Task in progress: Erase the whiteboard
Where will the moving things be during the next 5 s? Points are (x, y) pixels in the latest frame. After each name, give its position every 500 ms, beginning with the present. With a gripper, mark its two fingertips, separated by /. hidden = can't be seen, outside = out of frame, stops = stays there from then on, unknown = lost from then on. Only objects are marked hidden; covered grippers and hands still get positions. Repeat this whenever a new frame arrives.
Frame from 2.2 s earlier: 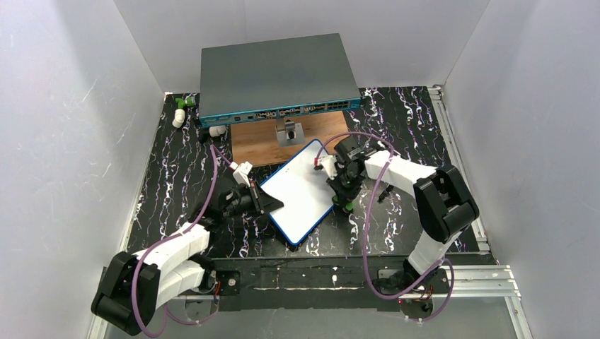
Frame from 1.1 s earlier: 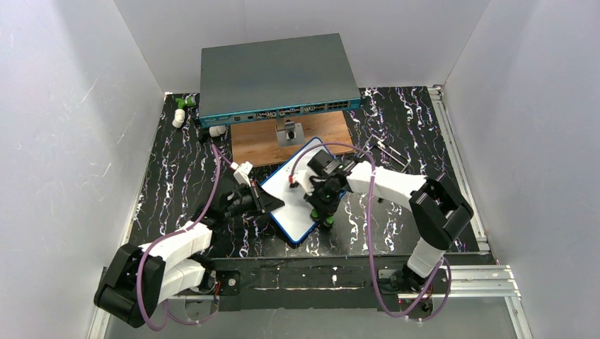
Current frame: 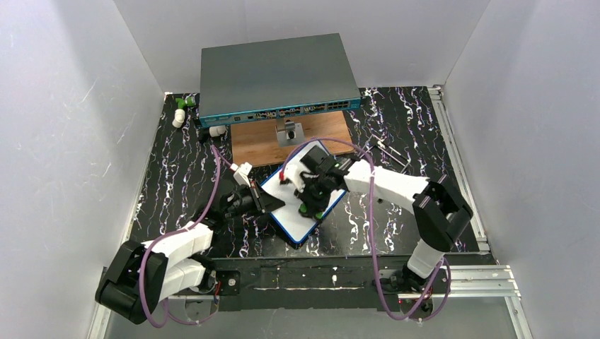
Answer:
blue-framed whiteboard: (304, 192) (307, 198) (311, 205) (312, 208) (311, 206) (309, 203) (308, 201) (305, 197) (296, 198) (288, 205) (298, 214)
green and black eraser: (311, 212) (306, 197) (301, 183) (331, 167) (332, 187) (341, 191) (327, 204) (336, 215) (364, 211) (371, 214) (371, 214)
robot's left gripper: (285, 204)/(285, 204) (287, 210)/(287, 210) (288, 214)/(288, 214) (287, 217)/(287, 217) (287, 215)/(287, 215) (286, 213)/(286, 213) (287, 212)/(287, 212) (280, 208)/(280, 208) (268, 209)/(268, 209) (265, 215)/(265, 215) (272, 219)/(272, 219)
robot's right gripper: (311, 212)/(311, 212) (326, 168)/(326, 168) (281, 193)/(281, 192) (333, 169)/(334, 169) (304, 220)/(304, 219) (344, 192)/(344, 191) (315, 215)/(315, 215) (347, 201)/(347, 200) (366, 225)/(371, 215) (367, 222)/(375, 204) (359, 202)/(358, 173)

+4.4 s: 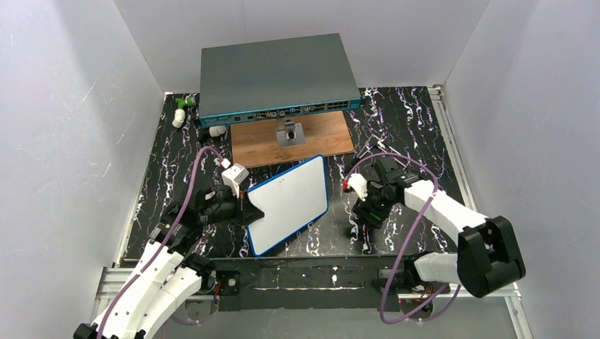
blue-framed whiteboard: (287, 204) (297, 213) (306, 219) (314, 222) (319, 217) (335, 203) (395, 169) (399, 164) (396, 155) stops
robot's left gripper: (264, 213)/(264, 213) (267, 218)/(267, 218) (279, 218)/(279, 218) (285, 217)/(285, 217) (285, 217)/(285, 217) (279, 186)/(287, 205) (250, 192)/(269, 212) stops
robot's right gripper: (367, 226)/(374, 210) (363, 217)/(369, 196) (339, 197)/(334, 172) (328, 208)/(326, 194) (328, 211)/(327, 210) (354, 192)/(354, 192) (406, 165)/(406, 164) (404, 155)/(405, 155) (401, 148)/(401, 148) (399, 149)/(399, 149) (395, 149)/(404, 142)

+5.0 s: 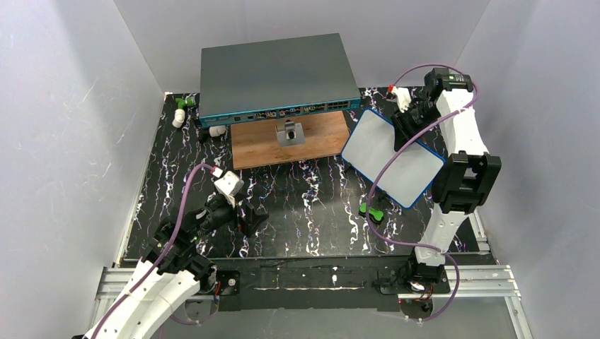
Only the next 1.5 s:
robot's left gripper: (249, 195)/(268, 215) (250, 196)/(269, 215) (250, 196)/(269, 215) (235, 182)/(260, 196)
robot's right gripper: (395, 149)/(402, 144) (399, 140)/(411, 133) (405, 135)/(420, 127) (437, 113)/(470, 110)

